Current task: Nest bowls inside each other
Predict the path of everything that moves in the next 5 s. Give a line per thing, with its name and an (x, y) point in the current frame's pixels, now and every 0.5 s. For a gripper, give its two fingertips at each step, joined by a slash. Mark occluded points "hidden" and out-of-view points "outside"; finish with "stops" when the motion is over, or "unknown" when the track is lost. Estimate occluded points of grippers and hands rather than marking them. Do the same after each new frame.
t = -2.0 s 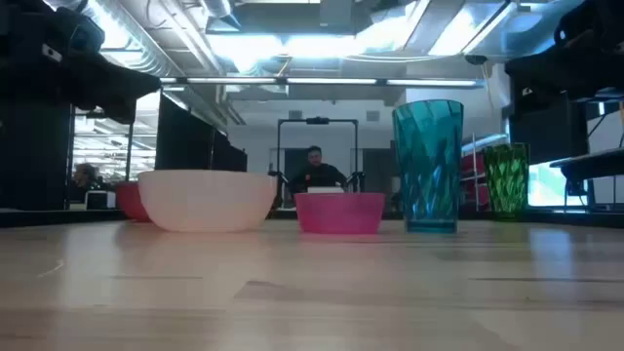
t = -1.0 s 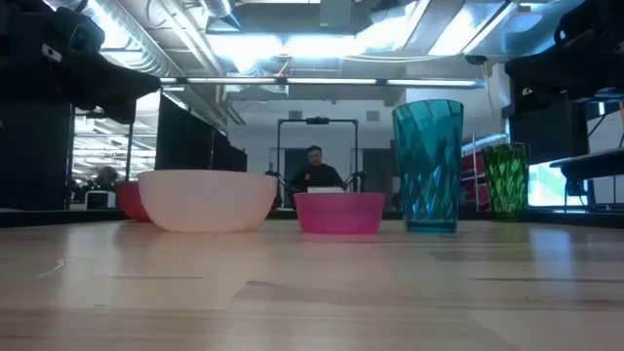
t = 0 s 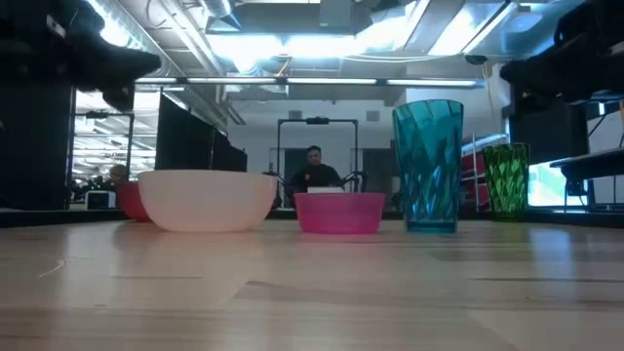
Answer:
mint green bowl: hidden hidden hidden hidden hidden hidden (58, 94) (177, 122) (203, 162) (201, 190) (202, 185)
robot's left gripper: (160, 64)/(160, 64) (177, 14)/(172, 6) outside outside outside (13, 166)/outside (178, 72)/(178, 71) (216, 129)/(216, 129) (213, 167)/(213, 167) (214, 171)/(213, 169) (223, 151)/(221, 145)
robot's right gripper: (501, 73)/(501, 73) (497, 77)/(497, 77) (497, 77)/(497, 77) (497, 77)/(497, 77) (497, 77)/(497, 77) (497, 77)/(497, 77) (496, 78)/(496, 78) (481, 84)/(481, 84) stops

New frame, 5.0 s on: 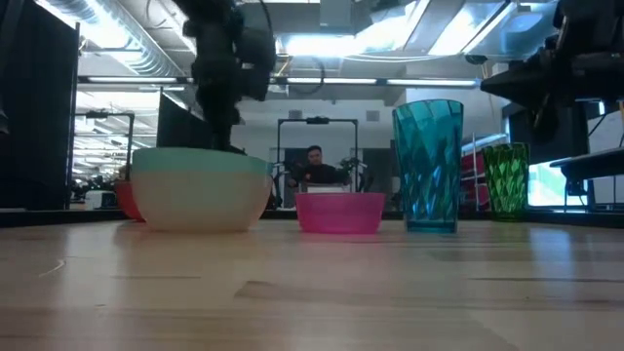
light pink bowl: hidden hidden hidden hidden hidden hidden hidden (305, 20) (206, 78) (205, 147) (210, 168)
robot's left gripper: (223, 151)/(221, 145) (246, 101)/(243, 92) (239, 96)/(233, 86) (241, 96)/(233, 88) (241, 97)/(233, 88) (240, 96)/(232, 87) (231, 81)/(224, 73) (192, 15)/(185, 8) outside stops
robot's right gripper: (479, 83)/(479, 83) (561, 22)/(552, 40) outside outside outside outside (555, 17)/(555, 17) (316, 42)/(316, 42) (239, 98)/(239, 98) (241, 148)/(242, 149) (239, 162)/(246, 166)

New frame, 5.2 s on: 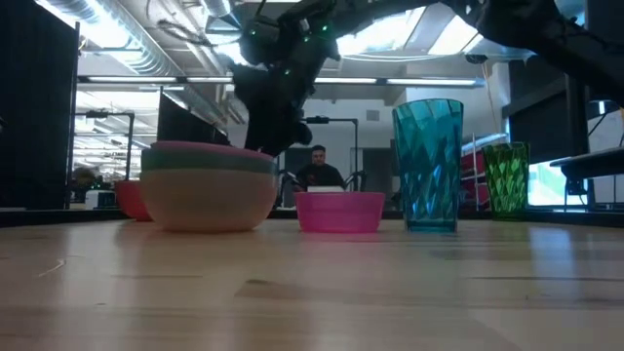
pale peach bowl: (209, 200) (209, 200) (209, 200) (209, 200) (209, 200) (209, 200) (209, 200) (215, 200) (223, 201) stops
mint green bowl: (209, 185) (209, 185) (209, 185) (209, 185) (209, 185) (209, 185) (209, 185) (215, 185) (223, 185) stops
light pink bowl: (212, 176) (212, 176) (212, 176) (212, 176) (212, 176) (212, 176) (212, 176) (220, 176) (230, 176) stops
red bowl: (153, 201) (153, 201) (153, 201) (153, 201) (169, 173) (196, 127) (210, 87) (223, 124) (233, 156) stops
robot's left gripper: outside (180, 78)/(181, 74) (172, 149)/(176, 151) (164, 174)/(169, 176) (163, 192)/(163, 192) (199, 124)/(199, 124) (195, 62)/(195, 62) (198, 118)/(198, 118) (213, 139)/(212, 139) (210, 79)/(205, 75) (175, 15)/(173, 7)
robot's right gripper: (250, 154)/(260, 162) (259, 40)/(265, 52) (288, 3)/(291, 16) (293, 8)/(296, 20) (301, 16)/(303, 26) (359, 22)/(357, 32) (413, 9)/(408, 20) (426, 1)/(421, 13) outside/(418, 6) (377, 12)/(373, 26) (341, 103)/(339, 110)

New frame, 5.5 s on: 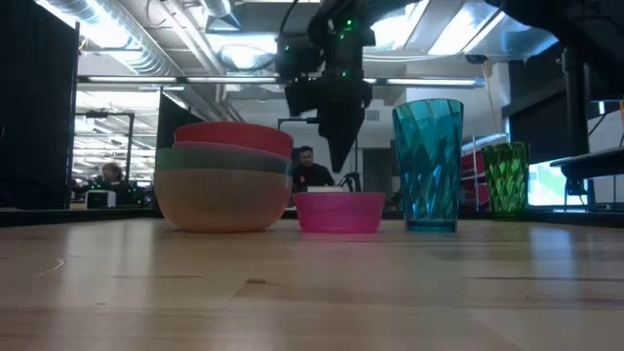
small magenta bowl: (339, 213) (339, 213) (343, 205) (331, 182) (289, 154) (246, 125) hidden hidden hidden hidden hidden
robot's left gripper: (166, 3)/outside (163, 0)/outside outside outside (164, 2)/outside (164, 4)/outside (164, 4)/outside (162, 4)/outside (141, 92)/(133, 87) (120, 179)/(109, 180) (156, 192)/(146, 194)
robot's right gripper: (337, 161)/(335, 165) (356, 206)/(353, 207) (357, 207)/(356, 208) (335, 144)/(335, 144) (285, 91)/(285, 91) (253, 121)/(253, 121) (252, 137)/(253, 139) (252, 114)/(256, 122) (289, 33)/(290, 45) outside outside

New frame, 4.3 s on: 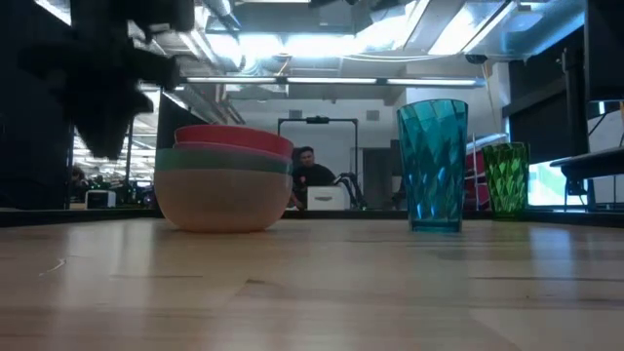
pale peach bowl: (223, 201) (223, 201) (234, 201) (286, 201) (307, 201) stops
mint green bowl: (223, 185) (223, 185) (234, 185) (286, 185) (307, 185) stops
light pink bowl: (230, 176) (230, 176) (242, 176) (292, 176) (314, 176) stops
red bowl: (233, 158) (233, 158) (244, 158) (293, 158) (316, 158) stops
green faceted tumbler: (507, 181) (507, 181) (507, 181) (507, 181) (507, 181) (507, 181) (507, 181) (507, 181) (489, 158) (467, 129) (428, 57)
robot's left gripper: (115, 159)/(102, 157) (144, 191)/(133, 192) (173, 193)/(163, 195) (204, 205)/(194, 208) (219, 179)/(211, 179) (209, 98)/(208, 91) (206, 85)/(206, 77) (202, 88)/(201, 81) stops
robot's right gripper: outside/(311, 4) outside outside outside outside/(352, 3) (397, 39)/(397, 50) (430, 100)/(441, 98) (471, 130)/(484, 128) (486, 164)/(497, 160) (461, 137)/(461, 137) (421, 27)/(421, 27)

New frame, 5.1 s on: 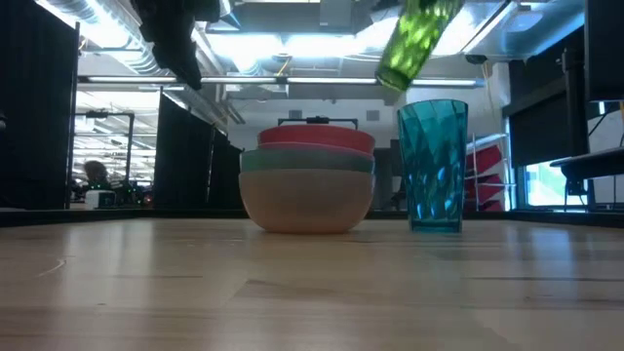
teal faceted tumbler: (433, 165) (433, 165) (433, 165) (436, 166) (449, 166) (449, 166) (437, 164) stops
green faceted tumbler: (417, 37) (421, 29) (433, 42) (455, 57) (456, 80) (445, 108) (436, 111) (436, 134) stops
robot's left gripper: (198, 90)/(197, 82) (192, 92)/(193, 84) (187, 93)/(187, 86) (186, 94)/(185, 87) (186, 94)/(185, 87) (186, 94)/(185, 87) (187, 94)/(185, 87) (187, 94)/(185, 87) (187, 94)/(185, 87) (188, 45)/(188, 44) outside
robot's right gripper: (419, 7)/(419, 7) outside (442, 6)/(442, 6) (460, 26)/(460, 26) (461, 52)/(461, 52) (451, 74)/(451, 74) (444, 81)/(444, 81) (443, 70)/(439, 75) (430, 30)/(425, 39) outside outside

